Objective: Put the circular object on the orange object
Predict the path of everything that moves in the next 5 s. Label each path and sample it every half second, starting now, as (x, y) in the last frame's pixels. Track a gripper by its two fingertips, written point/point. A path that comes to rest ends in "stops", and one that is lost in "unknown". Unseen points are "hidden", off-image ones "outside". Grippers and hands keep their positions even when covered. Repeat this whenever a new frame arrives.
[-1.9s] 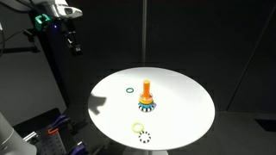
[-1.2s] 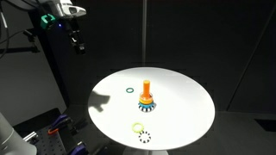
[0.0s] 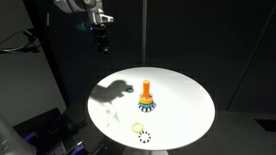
gripper: (106, 55)/(101, 53) (112, 58)/(106, 55) (115, 61)/(108, 58) (116, 61)/(109, 58) (122, 64)/(116, 60) (126, 73)/(120, 68) (129, 80)/(123, 76) (132, 85)/(126, 80) (132, 88)/(126, 84) (132, 91)/(126, 87) (132, 92)/(127, 88)

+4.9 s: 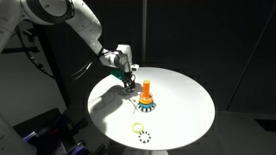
gripper: (132, 92)/(127, 88) (133, 92)/(127, 88) (133, 93)/(127, 88) (132, 93)/(127, 89) (132, 92)/(128, 89) (134, 86)/(134, 86) (137, 86)/(133, 83) (137, 87)/(132, 83) (136, 90)/(130, 86) (135, 91)/(130, 87) (134, 92)/(129, 88)

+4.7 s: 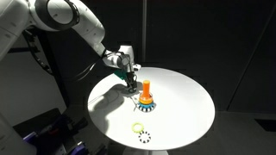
dark green ring: (132, 90) (132, 90) (133, 91) (134, 90) (135, 86) (138, 81) (140, 75) (143, 71) (145, 68) (146, 72) (146, 76)
gripper: (134, 91)/(129, 87) (134, 91)/(130, 88) (132, 91)/(131, 90) (132, 90)/(131, 90) (134, 85)/(133, 84) (137, 79)/(136, 79) (139, 75)/(138, 74) (142, 70)/(141, 69) (144, 67)/(143, 67) (145, 72)/(145, 71) (145, 75)/(145, 75)

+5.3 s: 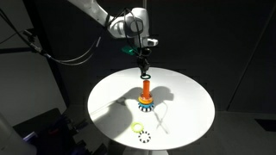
dark green ring: (146, 77) (146, 80) (146, 80) (146, 81) (146, 81) (148, 80) (148, 80) (149, 82) (148, 81) (148, 84) (148, 88)
gripper: (145, 76)/(144, 76) (145, 79)/(144, 78) (146, 80)/(145, 79) (145, 80)/(144, 79) (145, 80)/(144, 79) (147, 79)/(146, 78) (148, 79)/(147, 78) (149, 80)/(145, 77) (149, 81)/(143, 76) (148, 81)/(142, 75) (145, 80)/(140, 74)

